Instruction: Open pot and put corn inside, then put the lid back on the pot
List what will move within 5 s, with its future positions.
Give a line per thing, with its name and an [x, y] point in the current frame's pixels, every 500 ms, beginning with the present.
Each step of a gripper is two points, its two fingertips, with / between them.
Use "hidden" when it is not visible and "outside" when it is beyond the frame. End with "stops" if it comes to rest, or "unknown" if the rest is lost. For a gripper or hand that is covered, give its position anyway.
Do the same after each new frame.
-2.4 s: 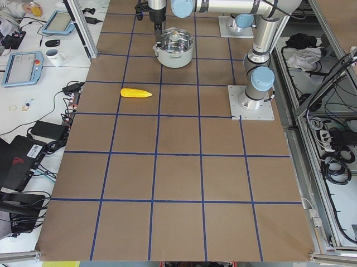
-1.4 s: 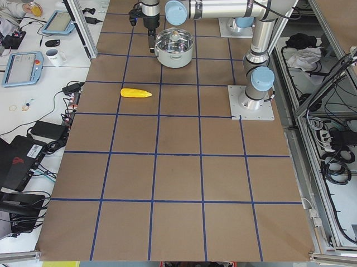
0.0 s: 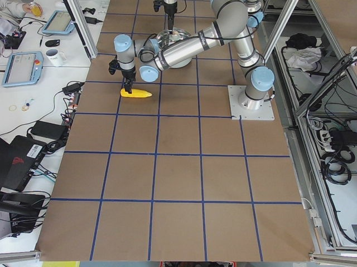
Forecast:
yellow corn cob: [136, 93] [136, 93] [136, 92] [137, 86] [139, 79] [143, 68] [151, 50] [160, 40] [168, 38] [176, 36] [175, 40]
glass pot lid: [175, 39] [175, 39] [175, 39] [174, 36] [173, 33] [173, 32] hidden hidden hidden hidden hidden
left gripper: [129, 93]/[130, 88] [129, 96]/[130, 90] [128, 98]/[130, 91] [130, 91]/[131, 84] [132, 84]/[133, 77] [137, 72]/[138, 66] [146, 55]/[147, 48] [155, 45]/[156, 38] [164, 43]/[164, 36] [172, 41]/[171, 35] [170, 42]/[170, 36]

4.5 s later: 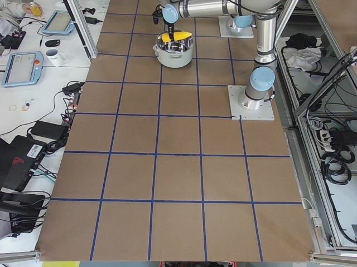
yellow corn cob: [176, 36] [175, 40] [175, 44] stops
glass pot lid: hidden hidden hidden hidden hidden [173, 32] [173, 37] [173, 38] stops
left gripper: [172, 41]/[171, 34] [170, 41]/[170, 36] [169, 42]/[169, 37] [165, 43]/[166, 38] [158, 44]/[159, 39] [151, 45]/[152, 41] stops
right gripper: outside outside outside outside outside [172, 30]/[172, 27] [172, 35]/[172, 32] [173, 36]/[173, 33] stops

